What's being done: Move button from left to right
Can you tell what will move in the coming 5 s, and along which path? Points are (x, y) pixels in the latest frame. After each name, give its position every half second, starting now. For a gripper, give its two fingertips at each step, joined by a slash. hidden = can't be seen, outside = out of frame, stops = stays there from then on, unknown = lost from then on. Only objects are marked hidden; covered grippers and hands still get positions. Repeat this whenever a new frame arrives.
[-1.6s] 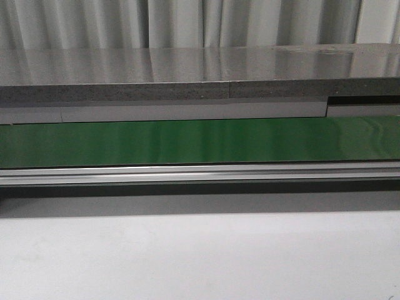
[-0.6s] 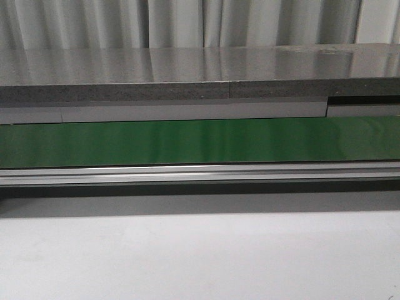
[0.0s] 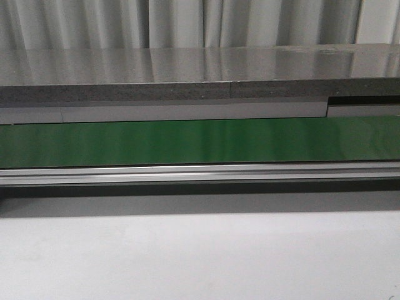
black push button with yellow cap: hidden hidden hidden hidden hidden hidden hidden (15, 134) (36, 134) (62, 134) (89, 133)
robot's left gripper: outside outside outside outside/(1, 144) outside/(12, 143) outside/(11, 136) outside outside outside outside outside

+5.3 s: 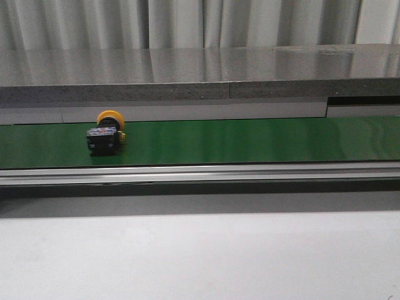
black push button with yellow cap: (106, 133) (135, 133) (163, 132) (191, 131) (219, 130) (247, 130) (275, 130) (300, 129) (315, 129) (354, 74) hidden
robot's right gripper: outside outside outside outside outside (392, 48)/outside (303, 81)/(348, 81) (290, 126)/(330, 125) (296, 143)/(323, 142) (337, 88)/(365, 85) outside

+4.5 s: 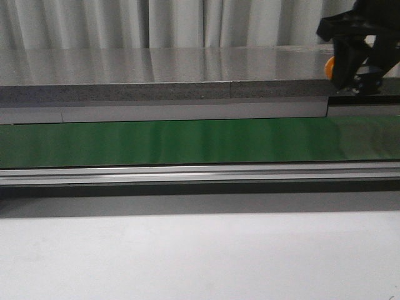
robot's right gripper: (337, 88)/(365, 85) outside outside outside outside outside outside outside outside outside outside

